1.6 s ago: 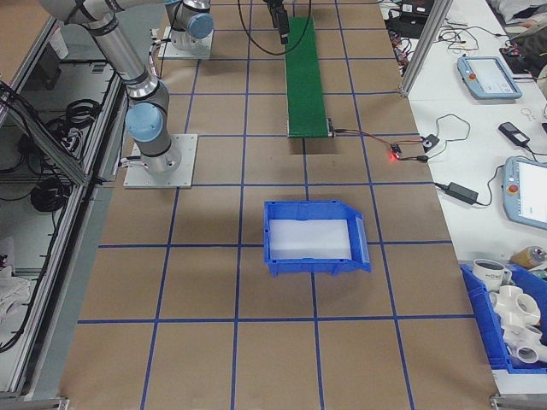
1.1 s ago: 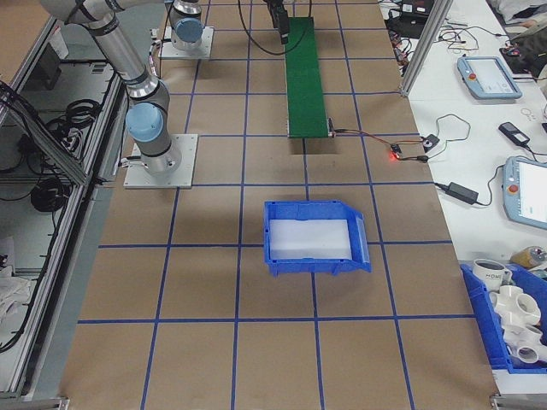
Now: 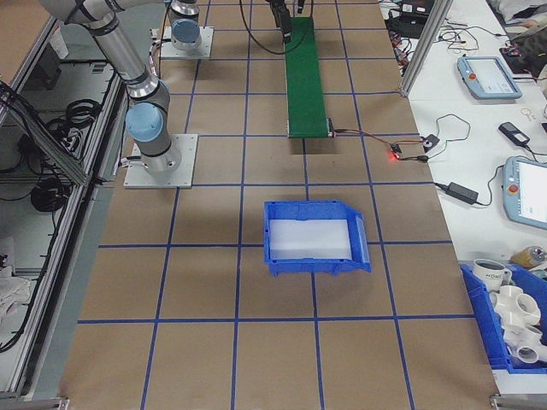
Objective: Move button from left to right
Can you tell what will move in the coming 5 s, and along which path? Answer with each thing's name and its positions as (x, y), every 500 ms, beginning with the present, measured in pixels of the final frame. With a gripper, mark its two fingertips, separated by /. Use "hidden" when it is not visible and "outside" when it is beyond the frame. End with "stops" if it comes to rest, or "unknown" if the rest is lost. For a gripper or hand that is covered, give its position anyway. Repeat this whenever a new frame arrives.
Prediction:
green push button: (300, 8) (301, 10) (300, 16) (299, 24) (298, 31) (298, 37) (299, 43) (299, 50) (300, 56) (300, 62) (301, 68)
left gripper: (287, 44)/(287, 39) (287, 44)/(287, 39) (287, 44)/(287, 39) (287, 44)/(287, 39) (287, 44)/(287, 39) (287, 44)/(287, 40) (293, 50)/(293, 45) (300, 57)/(299, 52) (304, 64)/(303, 59) (308, 72)/(307, 66) (311, 77)/(310, 71)
right gripper: (297, 9)/(303, 9) (297, 11)/(305, 11) (295, 16)/(305, 16) (294, 23)/(305, 23) (292, 26)/(306, 26) (291, 20)/(308, 20) outside outside outside outside outside

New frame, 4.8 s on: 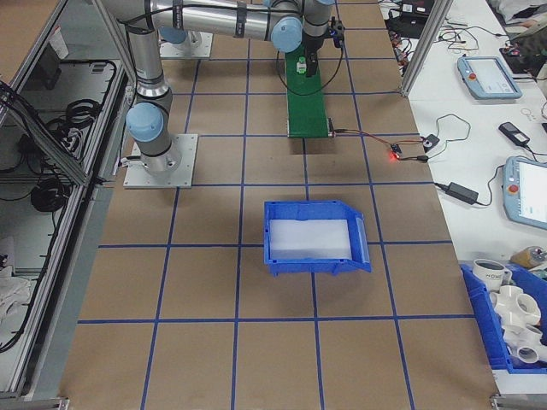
green push button: (301, 66) (302, 73) (303, 80) (303, 86) (304, 93) (305, 96) (307, 99) (309, 130) (311, 162) (312, 195) (310, 234)
left gripper: (310, 77)/(309, 71) (313, 78)/(312, 72) (314, 81)/(313, 75) (310, 91)/(310, 85) (307, 101)/(307, 94) (307, 103)/(307, 97) (308, 105)/(308, 99) (310, 136)/(310, 130) (312, 168)/(312, 162) (313, 202)/(312, 196) (312, 241)/(311, 235)

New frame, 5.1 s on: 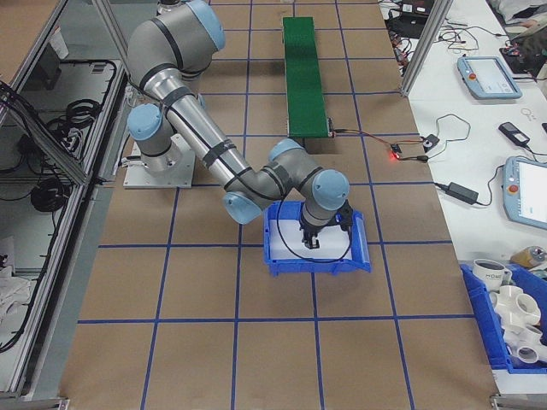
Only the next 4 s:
left gripper: (312, 249)/(311, 242) (311, 253)/(311, 246) (312, 251)/(311, 244) (313, 244)/(312, 236) (313, 236)/(313, 227) (305, 176)/(305, 168) (297, 116)/(297, 109) (289, 58)/(289, 53) (289, 58)/(289, 53)

